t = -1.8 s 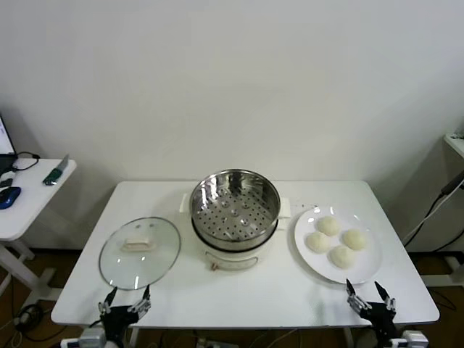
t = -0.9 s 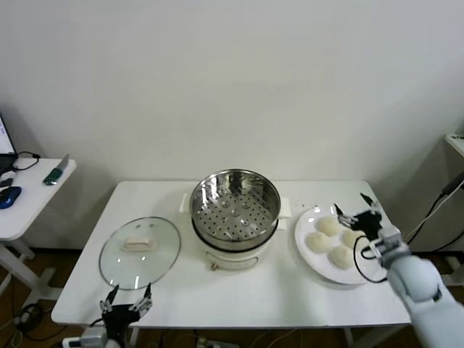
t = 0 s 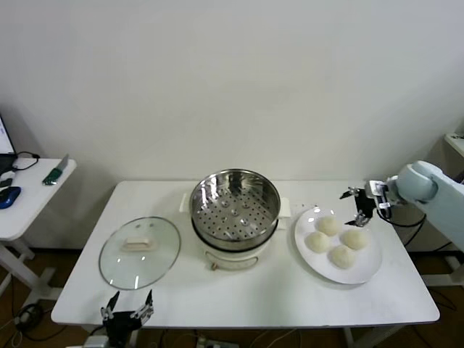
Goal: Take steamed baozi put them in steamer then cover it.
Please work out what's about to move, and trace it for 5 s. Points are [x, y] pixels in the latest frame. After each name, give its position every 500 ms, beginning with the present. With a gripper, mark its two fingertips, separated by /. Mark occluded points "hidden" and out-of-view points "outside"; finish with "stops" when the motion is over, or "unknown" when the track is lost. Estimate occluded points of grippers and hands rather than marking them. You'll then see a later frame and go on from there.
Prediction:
white baozi: [328, 225] [328, 225] [328, 225] [328, 225] [321, 209] [308, 183] [281, 169] [246, 179] [239, 191] stops
robot's right gripper: [342, 205]/[348, 230] [335, 210]/[343, 233] [335, 211]/[343, 232] [330, 214]/[336, 233] [330, 213]/[336, 228] [315, 172]/[325, 187] [259, 157]/[278, 167] [236, 182]/[255, 187] [232, 187]/[250, 192] [230, 186]/[253, 192] [263, 154]/[285, 170]

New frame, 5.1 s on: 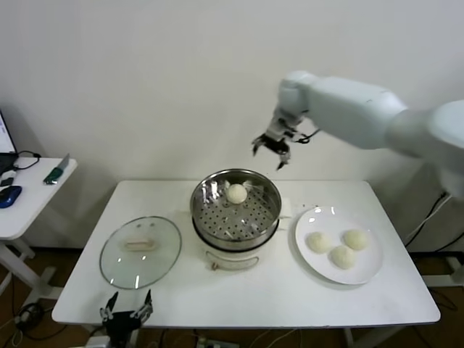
white baozi: [318, 242] [318, 242] [318, 242] [318, 242] [317, 242] [306, 226] [281, 191] [244, 178] [216, 199] [213, 210] [212, 212]
robot's right gripper: [277, 154]/[298, 172] [319, 191]/[330, 214] [323, 216]/[330, 240] [320, 229]/[327, 253] [320, 232]/[325, 251] [320, 219]/[325, 238] [294, 166]/[300, 187] [228, 172]/[236, 193] [216, 195]/[223, 215] [213, 198]/[221, 220] [237, 180]/[247, 204]

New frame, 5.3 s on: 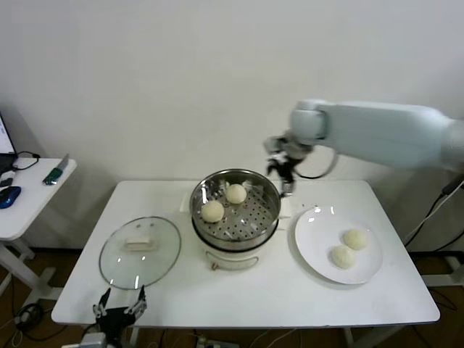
white baozi: [342, 257] [342, 257] [342, 257] [342, 253] [342, 249] [314, 197] [261, 196] [246, 209] [241, 220] [237, 229] [237, 229]
robot's right gripper: [290, 181]/[301, 205] [344, 220]/[354, 246] [348, 239]/[356, 265] [343, 243]/[350, 267] [342, 242]/[347, 260] [306, 180]/[318, 197] [244, 192]/[264, 202] [232, 223]/[253, 228] [229, 228]/[251, 232] [237, 203]/[264, 213] [319, 179]/[337, 202]

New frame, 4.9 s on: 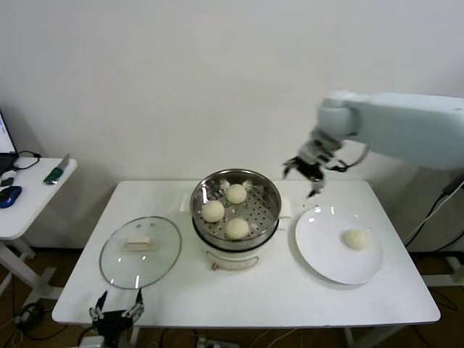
white baozi: [355, 239] [355, 239] [355, 239] [355, 239] [354, 236] [345, 208] [305, 181] [268, 187] [258, 204] [257, 209] [256, 210]
robot's left gripper: [106, 290]/[139, 287] [104, 294]/[137, 290] [102, 299]/[136, 295] [100, 301]/[134, 297] [100, 301]/[134, 297] [104, 299]/[137, 295] [102, 297]/[136, 294] [102, 297]/[136, 293] [103, 297]/[137, 294] [101, 298]/[135, 294] [100, 291]/[134, 287]
robot's right gripper: [302, 177]/[322, 199] [358, 201]/[370, 226] [362, 219]/[370, 243] [355, 227]/[363, 249] [354, 227]/[359, 245] [348, 201]/[354, 218] [298, 165]/[304, 184] [261, 181]/[267, 199] [258, 199]/[263, 217] [254, 192]/[261, 216] [247, 146]/[242, 172]

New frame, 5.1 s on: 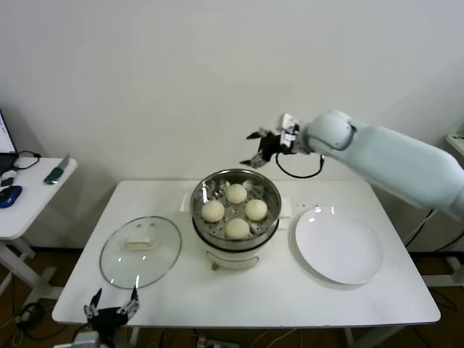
glass lid with white handle: [140, 252] [140, 252] [140, 252] [140, 252] [140, 252] [140, 252] [140, 252] [140, 252] [140, 252] [138, 248] [135, 241]
robot's left gripper: [100, 288]/[134, 284] [95, 267]/[130, 265] [90, 247]/[125, 249] [83, 237]/[117, 245] [92, 237]/[116, 251] [108, 241]/[122, 257] [123, 232]/[134, 247] [130, 225]/[139, 240] [133, 226]/[138, 237] [136, 233]/[136, 234] [133, 222]/[134, 224]
robot's right gripper: [252, 134]/[243, 159] [322, 123]/[299, 137] [369, 166]/[342, 173] [380, 223]/[352, 227] [377, 254]/[348, 255] [376, 264]/[348, 264] [380, 266]/[351, 266] [382, 266]/[353, 265] [378, 264]/[349, 264] stops

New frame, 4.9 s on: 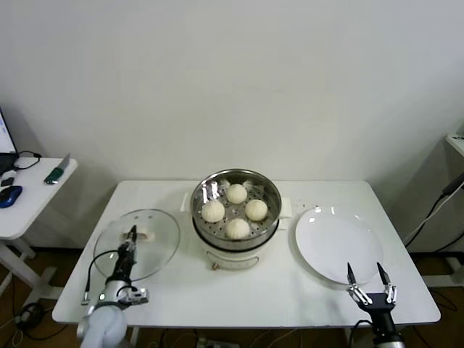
glass lid with white handle: [137, 245] [125, 223] [141, 206] [179, 196] [218, 193] [241, 200] [238, 203] stops
robot's left gripper: [135, 226]/[136, 227] [119, 203]/[120, 205] [129, 184]/[130, 186] [170, 170]/[171, 171] [214, 167]/[215, 169] [238, 174]/[238, 176] [236, 177]/[237, 179] [236, 179]/[236, 181] [234, 181]/[234, 182] [235, 184]/[235, 185] [237, 181]/[238, 189]

